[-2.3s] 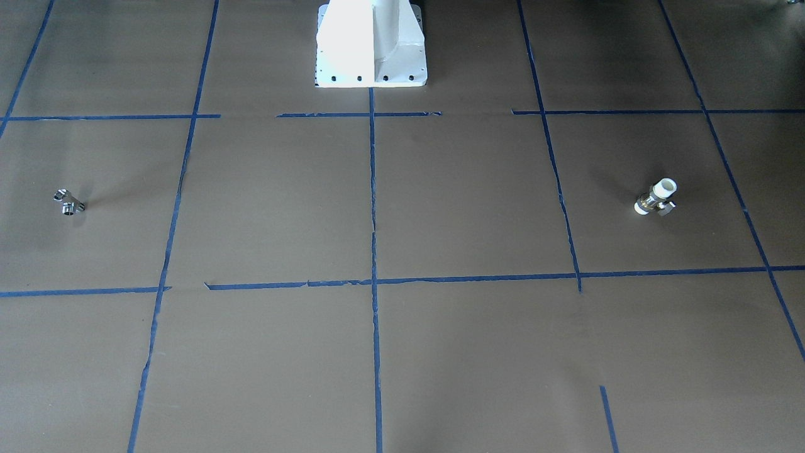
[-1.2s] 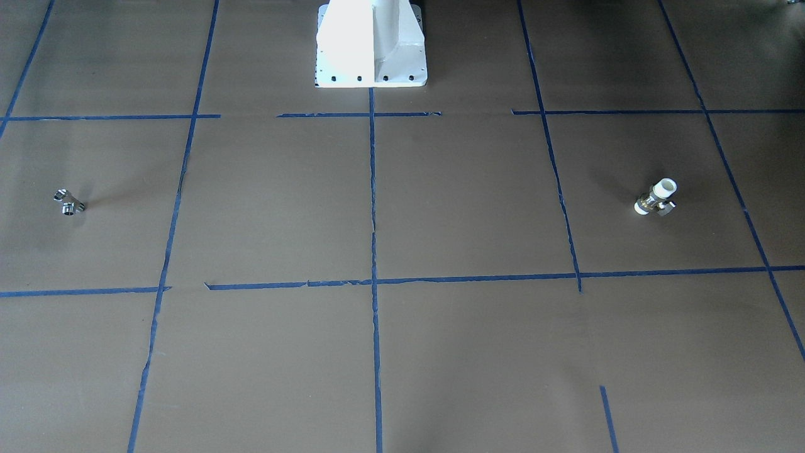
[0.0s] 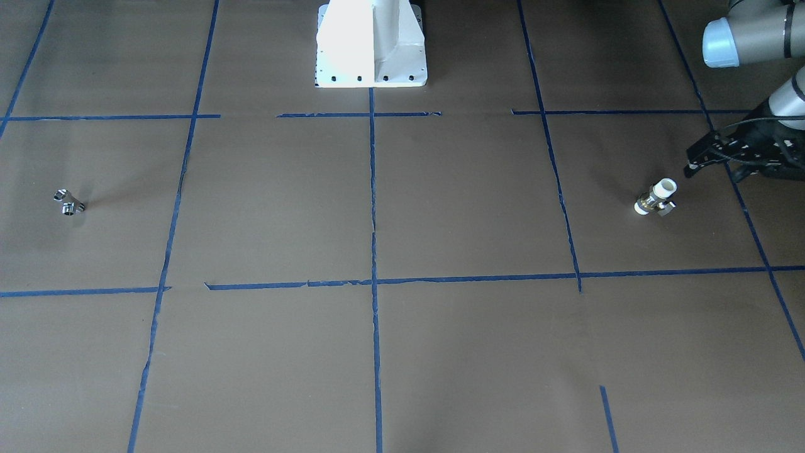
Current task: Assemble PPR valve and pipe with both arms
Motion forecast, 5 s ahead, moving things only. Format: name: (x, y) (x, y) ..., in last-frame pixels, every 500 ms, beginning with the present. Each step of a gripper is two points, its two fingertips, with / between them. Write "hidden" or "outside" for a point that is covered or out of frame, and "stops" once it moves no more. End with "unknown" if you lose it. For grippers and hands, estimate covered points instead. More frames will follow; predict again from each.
white PPR valve: (657, 198) (657, 198) (657, 198) (653, 197) (649, 196) (607, 195) (521, 196) (435, 196) (417, 195) (399, 195) (381, 194)
robot's left gripper: (728, 181)/(684, 176) (693, 189)/(651, 186) (684, 189)/(644, 186) (672, 190)/(651, 189) (666, 190)/(651, 188) (638, 185)/(621, 185) (541, 180)/(524, 182) (443, 184)/(426, 188) (389, 187)/(373, 192) (383, 187)/(366, 191) (383, 185)/(366, 189)

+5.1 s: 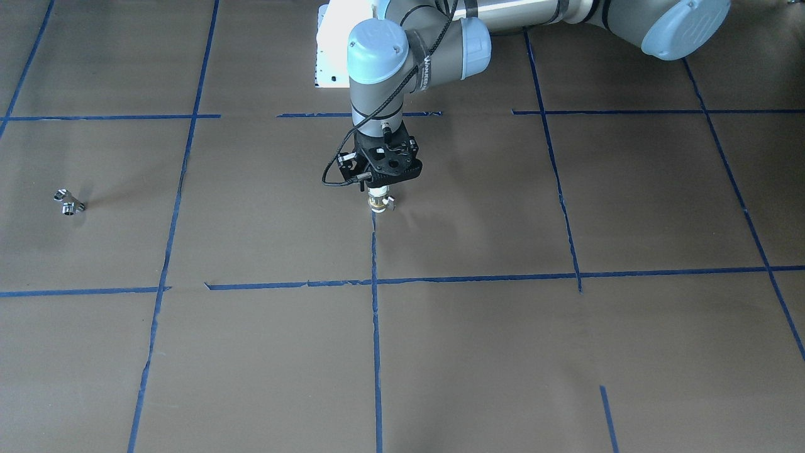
robot's left gripper: (385, 184)/(364, 189) (397, 171)/(352, 180) (479, 167)/(432, 167) (635, 191)/(584, 181) outside/(758, 177) outside outside stops
robot's right gripper: outside outside outside outside outside outside (22, 184)/outside (67, 190)/(18, 200) (79, 189)/(31, 199) (84, 192)/(36, 201) (85, 194)/(42, 202)

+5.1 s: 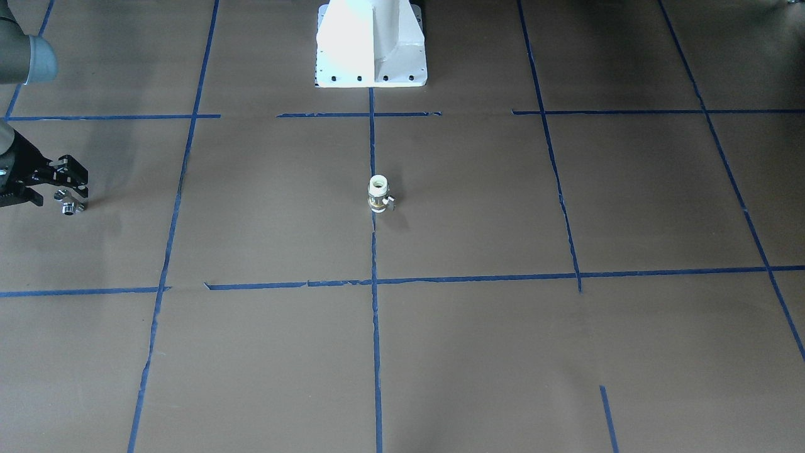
chrome pipe fitting: (69, 201) (80, 204) (92, 207) (147, 199) (237, 181) (321, 165) (347, 168) (374, 171) stops
robot's right gripper: (85, 194)/(43, 202) (80, 200)/(58, 204) (86, 202)/(72, 205) (134, 210)/(119, 213) (237, 194)/(222, 193) (332, 165)/(319, 160) (372, 168)/(360, 162) (377, 173)/(365, 167) (378, 174)/(366, 168) (380, 172)/(367, 166) (386, 175)/(374, 168)

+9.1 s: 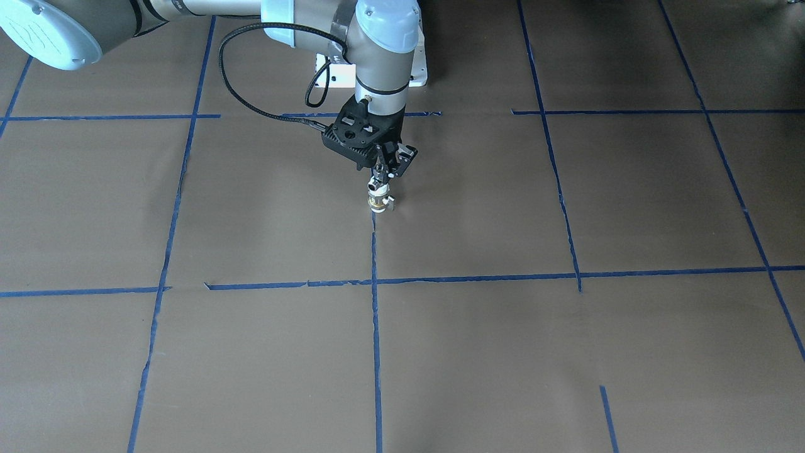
robot's right gripper: (384, 180)/(361, 169) (394, 181)/(352, 162) (341, 214)/(292, 202) (169, 262)/(107, 263) outside outside outside outside outside outside outside

